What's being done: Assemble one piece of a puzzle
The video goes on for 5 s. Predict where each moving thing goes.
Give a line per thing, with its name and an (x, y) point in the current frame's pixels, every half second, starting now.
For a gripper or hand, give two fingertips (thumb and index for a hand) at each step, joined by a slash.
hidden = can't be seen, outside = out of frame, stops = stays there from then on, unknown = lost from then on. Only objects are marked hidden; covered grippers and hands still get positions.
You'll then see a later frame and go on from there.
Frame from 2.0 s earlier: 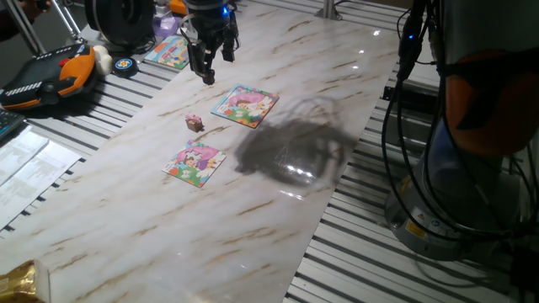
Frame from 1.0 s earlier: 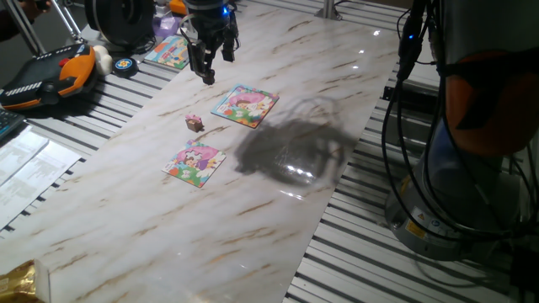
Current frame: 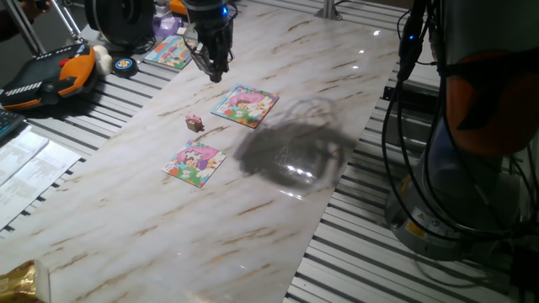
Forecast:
human hand: (34, 14)/(44, 5) (34, 14)/(44, 5) (34, 16)/(44, 7) (34, 18)/(44, 10) (34, 19)/(44, 11) (34, 20)/(45, 13) (35, 22)/(46, 15) (35, 23)/(46, 15) (36, 23)/(47, 16) (36, 24)/(47, 18) (35, 20)/(46, 13)
gripper: (215, 81)/(223, 72) (219, 77)/(219, 77) (218, 79)/(218, 79) (213, 85)/(213, 85) (211, 91)/(211, 91) (210, 96)/(210, 96) (210, 100)/(210, 100) (210, 100)/(210, 100) (208, 101)/(208, 101) (207, 105)/(207, 105) (208, 107)/(208, 107)

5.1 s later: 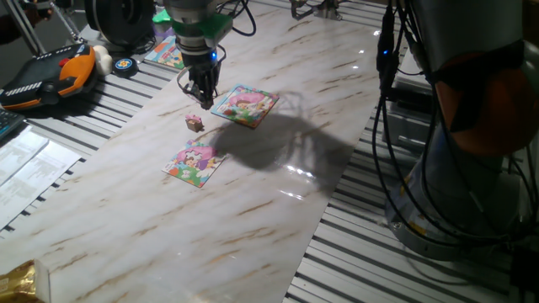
gripper: (208, 107)/(208, 107) (208, 107)/(208, 107) (204, 107)/(204, 107) (200, 110)/(200, 110) (195, 115)/(200, 110) (190, 121)/(203, 109) (191, 124)/(204, 112) (192, 127)/(204, 116) stops

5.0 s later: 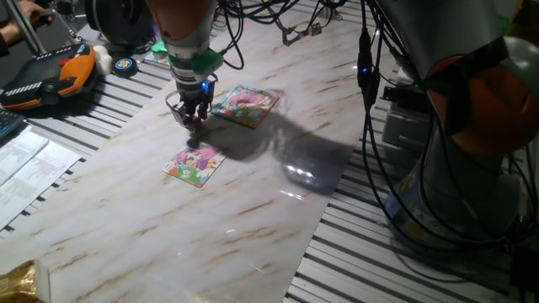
small pink puzzle piece: (193, 118) (194, 118) (195, 119) (195, 119) (194, 117) (194, 115) (190, 114) (185, 122) (183, 138) (187, 148) (190, 152)
human hand: (35, 26)/(46, 19) (35, 26)/(46, 19) (35, 26)/(46, 19) (35, 26)/(46, 19) (35, 25)/(46, 17) (35, 24)/(45, 15) (32, 22)/(42, 13) (29, 23)/(39, 14) (27, 29)/(38, 21) (30, 33)/(41, 27) (32, 36)/(43, 29)
gripper: (192, 129)/(203, 120) (193, 129)/(202, 121) (194, 128)/(202, 121) (194, 127)/(202, 120) (194, 126)/(202, 119) (194, 122)/(201, 116) (191, 120)/(198, 113) (184, 126)/(192, 119) (183, 143)/(192, 136) (188, 153)/(196, 145) (191, 157)/(198, 149)

